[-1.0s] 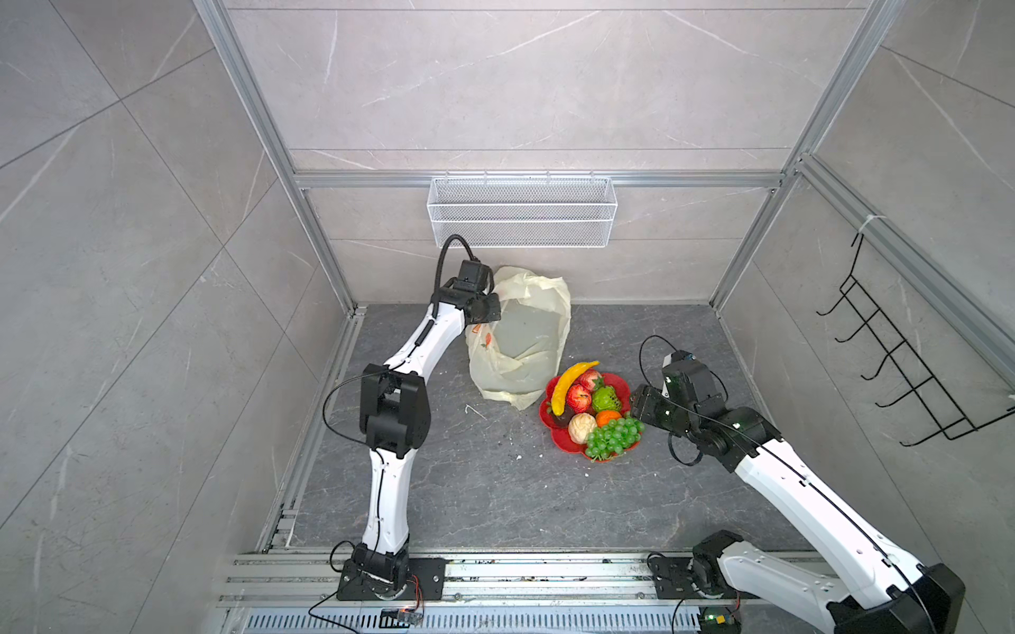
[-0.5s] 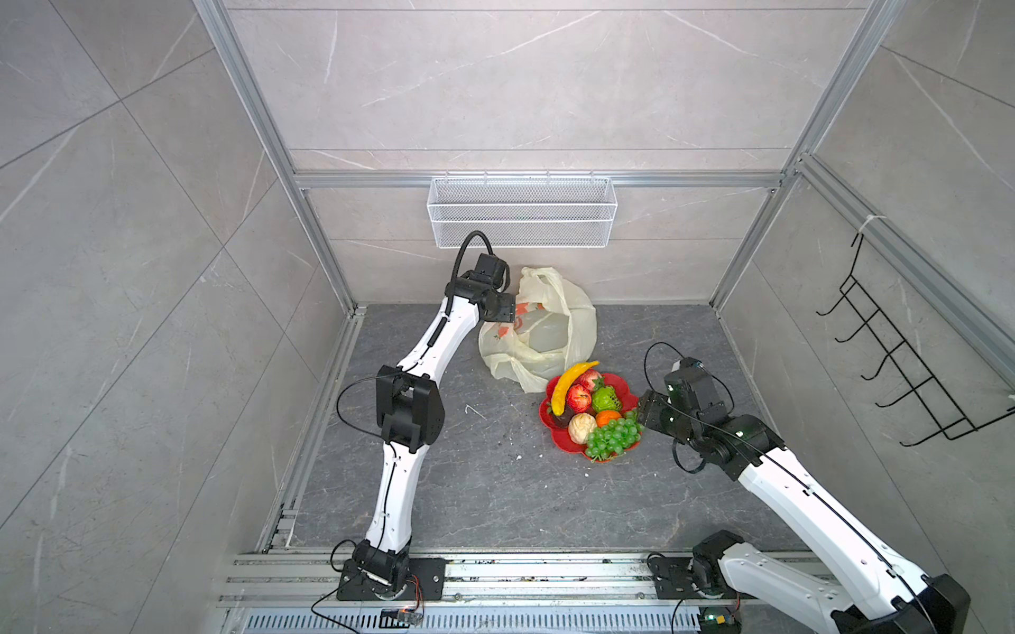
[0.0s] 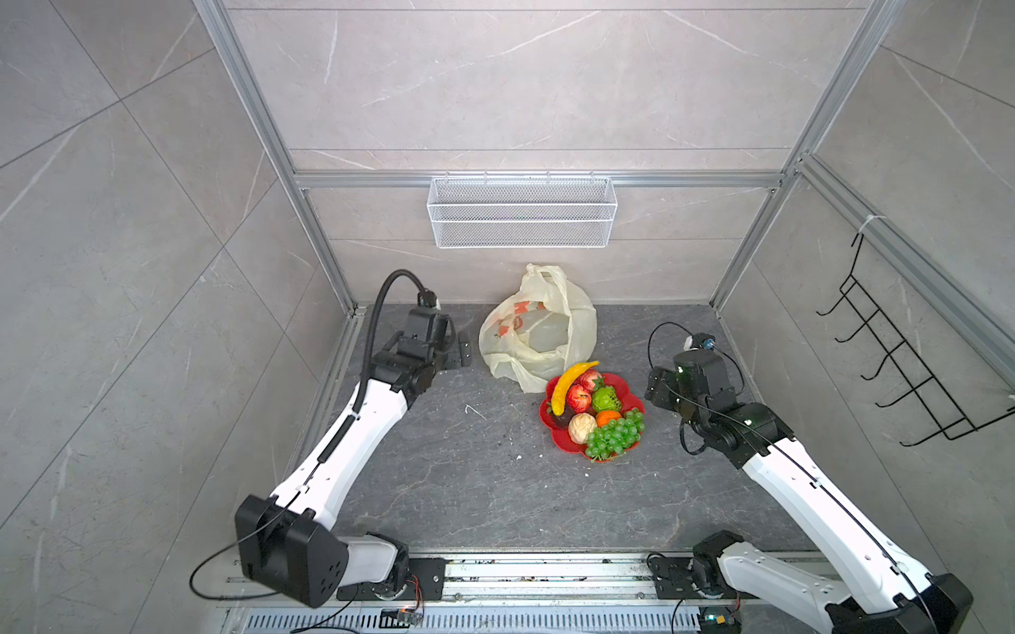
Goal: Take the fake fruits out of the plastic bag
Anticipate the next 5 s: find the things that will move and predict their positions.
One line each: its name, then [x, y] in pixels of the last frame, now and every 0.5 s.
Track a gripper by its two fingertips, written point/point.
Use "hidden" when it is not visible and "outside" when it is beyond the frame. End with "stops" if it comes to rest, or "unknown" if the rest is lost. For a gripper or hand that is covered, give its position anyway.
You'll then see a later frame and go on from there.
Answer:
red bowl of fake fruits: [592, 412] [592, 412] [592, 412] [587, 413] [566, 416] [546, 420] stops
left gripper: [468, 363]/[465, 338] [496, 384]/[494, 365] [525, 406]/[522, 393] [543, 424]/[541, 416] [521, 426]/[520, 418] [500, 428]/[498, 420] [485, 434]/[479, 407] [431, 403]/[425, 390] [424, 423]/[419, 402] stops
right gripper: [647, 396]/[652, 374] [646, 407]/[651, 385] [645, 418]/[650, 396] [644, 426]/[649, 404] [642, 423]/[648, 401] [641, 420]/[647, 398] [645, 411]/[649, 388] [641, 404]/[644, 384] [637, 413]/[641, 390] stops

